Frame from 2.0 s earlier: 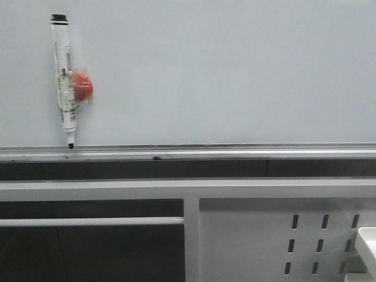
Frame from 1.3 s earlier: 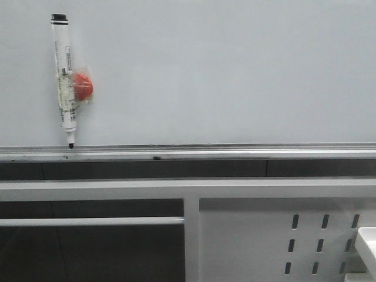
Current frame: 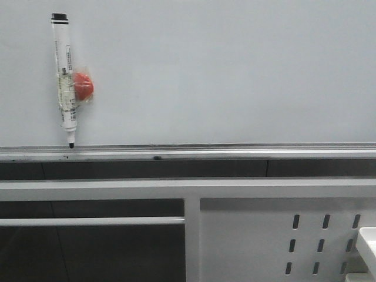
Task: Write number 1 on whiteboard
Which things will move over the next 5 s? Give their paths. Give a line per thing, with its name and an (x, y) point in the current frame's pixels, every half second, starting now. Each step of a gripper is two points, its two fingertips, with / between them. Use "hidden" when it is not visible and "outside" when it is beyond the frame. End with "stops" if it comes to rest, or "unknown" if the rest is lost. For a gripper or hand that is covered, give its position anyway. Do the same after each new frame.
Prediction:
left gripper: outside outside outside (2, 80)/(0, 73) (43, 91)/(25, 71) (96, 106)/(56, 68) (72, 103)/(52, 87) (48, 98)/(29, 82) (72, 98)/(39, 75) (88, 102)/(56, 71) (92, 106)/(63, 78)

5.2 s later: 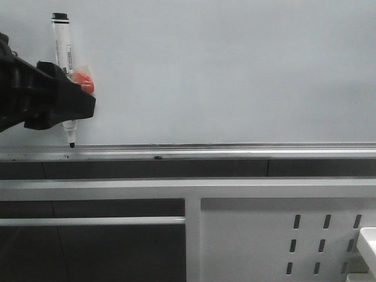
white marker with taped red magnet: (69, 80) (69, 80) (69, 79) (82, 66) (104, 42) (91, 39) (80, 38) (80, 37) (80, 37) (86, 41) (119, 32)
left gripper: (94, 107)/(66, 81) (94, 113)/(69, 88) (91, 117)/(68, 95) (98, 110)/(75, 85) (111, 102)/(90, 65) (96, 100)/(75, 57) (84, 99)/(62, 50) (84, 98)/(62, 50) (84, 98)/(62, 50) (73, 100)/(55, 53) (46, 56)/(42, 7)
right gripper: outside outside outside outside outside outside (63, 5)/(126, 0) outside (73, 0)/(107, 0) (82, 0)/(112, 0) outside

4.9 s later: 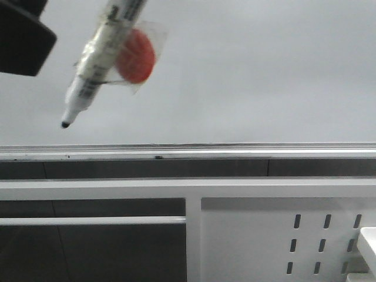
white marker with taped red magnet: (119, 32) hidden hidden (214, 0) (208, 0) (208, 31) (207, 88) (199, 77) (130, 0) (44, 0) hidden
right gripper: outside outside outside (257, 2)/(235, 0) (258, 1)/(236, 0) (244, 42)/(223, 29) (219, 118)/(199, 83) (221, 126)/(200, 95) outside outside outside

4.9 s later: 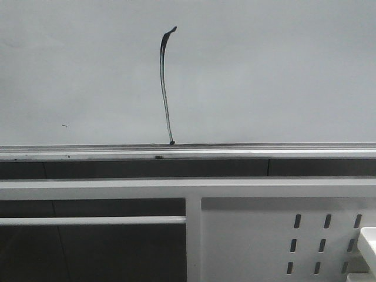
white marker with taped red magnet: hidden hidden hidden hidden hidden (7, 0) (27, 0) (48, 0) (89, 19) (92, 24) (89, 29)
left gripper: outside outside outside outside outside outside outside (72, 1)/(62, 0) (107, 64)/(102, 35) (112, 67)/(116, 43) (112, 72)/(116, 42)

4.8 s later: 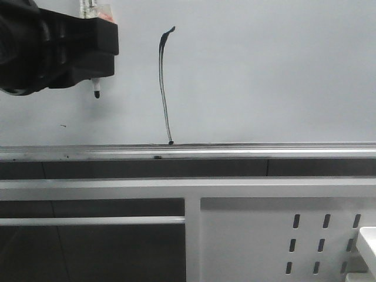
white marker with taped red magnet: (93, 22) (84, 40) (85, 39) (73, 34) (74, 35) stops
left gripper: (113, 65)/(117, 39) (109, 81)/(113, 46) (111, 82)/(116, 42) (127, 65)/(124, 19) outside outside outside outside outside outside outside

